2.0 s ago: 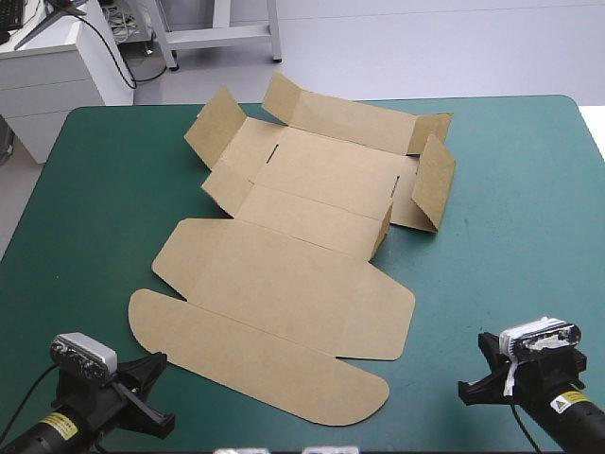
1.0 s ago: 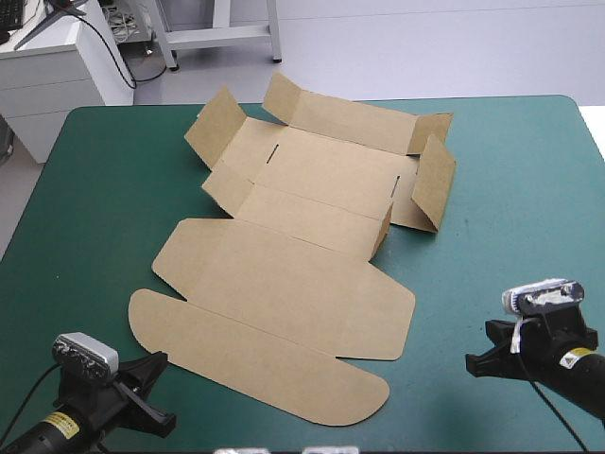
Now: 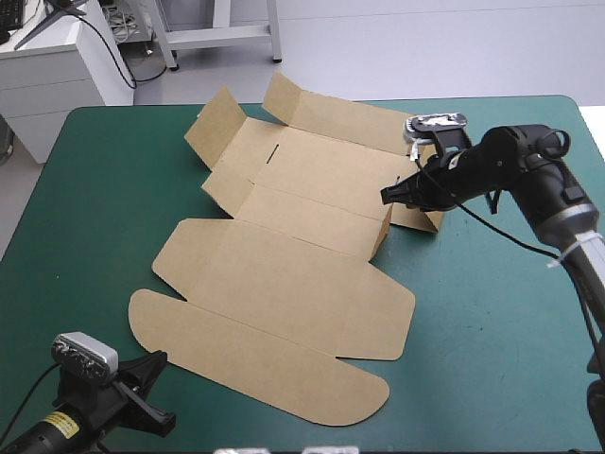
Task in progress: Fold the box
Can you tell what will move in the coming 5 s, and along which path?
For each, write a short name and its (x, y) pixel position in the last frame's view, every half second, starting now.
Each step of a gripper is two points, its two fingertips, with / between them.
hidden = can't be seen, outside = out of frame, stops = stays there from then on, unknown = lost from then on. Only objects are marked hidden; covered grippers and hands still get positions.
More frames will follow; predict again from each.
brown cardboard box: (295, 252) (295, 252) (295, 252) (295, 252) (295, 252) (301, 252) (317, 254) (332, 255) (328, 272) (318, 294) (307, 312)
right gripper: (405, 198)/(409, 193) (399, 214)/(410, 213) (387, 219)/(409, 221) (375, 226)/(403, 231) (374, 232)/(391, 237) (384, 231)/(389, 232) (394, 223)/(399, 223) (403, 215)/(409, 214) (379, 211)/(383, 209) (345, 209)/(347, 205) (314, 207)/(314, 203)

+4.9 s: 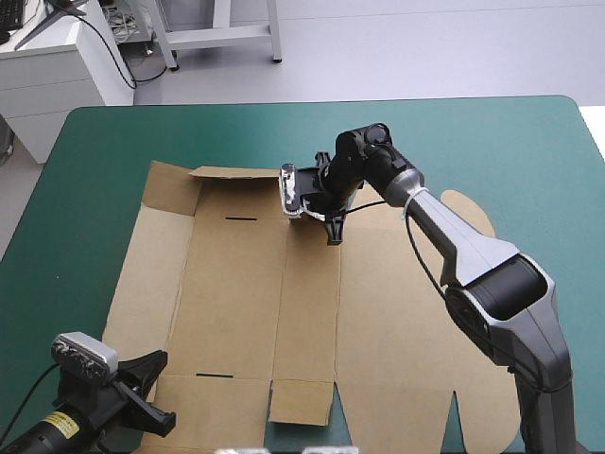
left gripper: (160, 353)/(165, 358) (160, 353)/(165, 358) (160, 353)/(165, 358) (160, 353)/(165, 358) (160, 352)/(166, 358) (163, 337)/(168, 343) (167, 274)/(170, 280) (106, 222)/(108, 228) (45, 227)/(47, 233) (46, 240)/(43, 249) (70, 249)/(58, 263)
right gripper: (317, 207)/(317, 202) (308, 214)/(309, 197) (363, 181)/(372, 163) (486, 168)/(503, 154) (569, 230)/(584, 217) (543, 304)/(554, 293) (527, 323)/(531, 315) (525, 321)/(530, 314) (520, 319)/(524, 313) (516, 323)/(519, 317) (512, 330)/(516, 323)

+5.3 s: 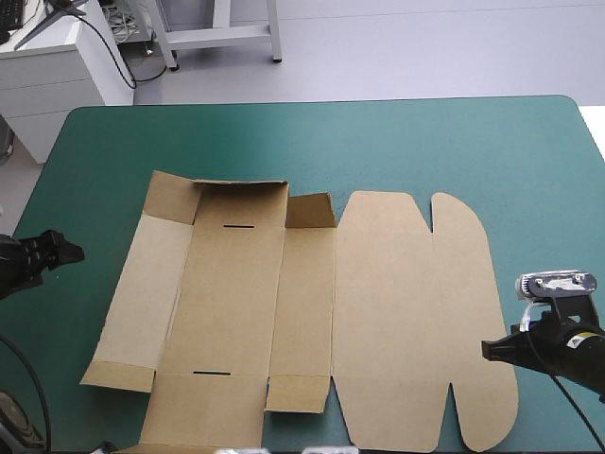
brown cardboard box: (304, 314) (304, 314) (306, 314) (318, 312) (323, 311) (324, 311) (325, 310) (326, 310) (333, 309) (369, 303) (364, 295)
left gripper: (82, 253)/(66, 270) (123, 285)/(107, 298) (158, 309)/(143, 320) (173, 304)/(158, 316) (177, 304)/(169, 312) (181, 307)/(176, 311) (189, 299)/(185, 301) (197, 283)/(193, 285) (212, 262)/(209, 263) (255, 217)/(252, 214) (284, 196)/(282, 192)
right gripper: (510, 333)/(514, 326) (510, 333)/(514, 326) (510, 333)/(514, 327) (506, 334)/(510, 328) (505, 335)/(509, 328) (505, 335)/(509, 328) (505, 336)/(508, 329) (504, 337)/(508, 331) (503, 340)/(507, 333) (499, 344)/(503, 338) (498, 345)/(502, 339)

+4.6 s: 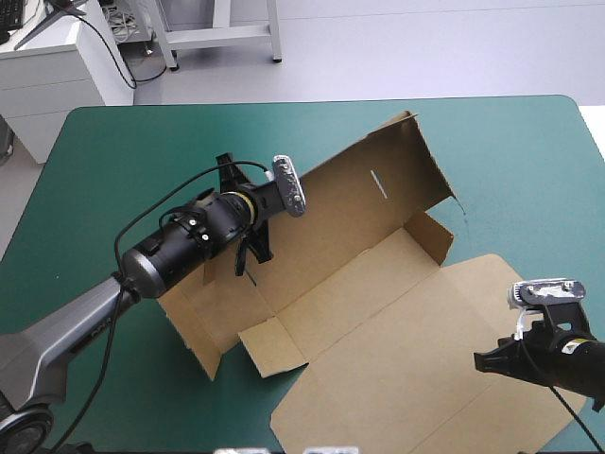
brown cardboard box: (376, 302) (362, 293) (360, 289) (370, 290) stops
left gripper: (263, 208)/(260, 204) (289, 193)/(288, 189) (316, 188)/(315, 183) (331, 193)/(331, 189) (334, 194)/(334, 189) stops
right gripper: (498, 345)/(502, 339) (498, 345)/(502, 339) (499, 340)/(502, 333) (491, 330)/(495, 323) (477, 322)/(480, 315) (469, 311)/(472, 303) (472, 269)/(477, 262) (483, 205)/(488, 198) (486, 164)/(490, 157) (479, 167)/(482, 160) (472, 180)/(475, 173)

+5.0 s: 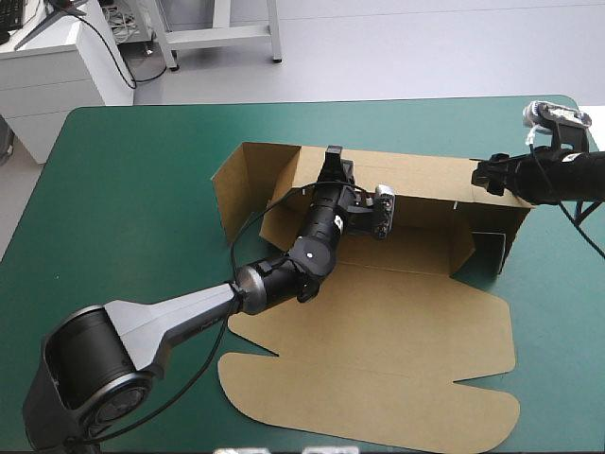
left gripper: (337, 195)/(337, 190) (338, 195)/(338, 190) (338, 196)/(338, 191) (338, 196)/(338, 191) (338, 196)/(338, 191) (338, 196)/(338, 191) (338, 196)/(338, 191) (338, 197)/(338, 183) (340, 202)/(342, 168) (340, 202)/(342, 163) (340, 202)/(342, 162)
right gripper: (472, 180)/(475, 173) (459, 172)/(462, 166) (466, 179)/(469, 173) (507, 190)/(511, 184) (505, 157)/(508, 151) (496, 137)/(499, 132) (489, 163)/(493, 157) (493, 174)/(497, 168) (502, 184)/(505, 178) (500, 182)/(504, 176) (501, 178)/(505, 172)

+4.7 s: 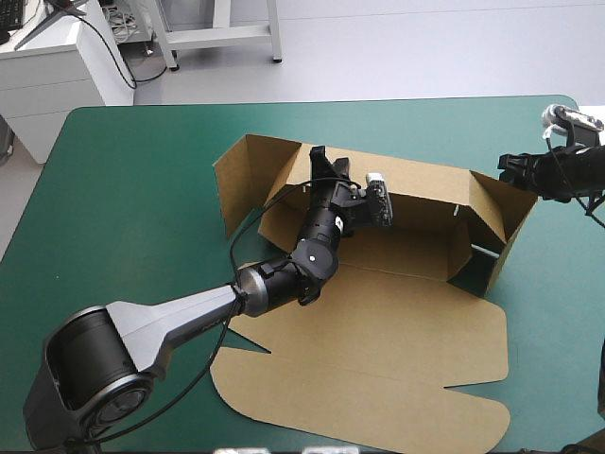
right gripper: (499, 180)/(503, 174) (502, 177)/(506, 171) (493, 196)/(496, 190) (478, 224)/(480, 218) (460, 248)/(463, 242) (456, 234)/(459, 227) (455, 221)/(459, 214) (453, 207)/(458, 202) (453, 201)/(458, 196) (453, 201)/(458, 196) (443, 199)/(448, 193)

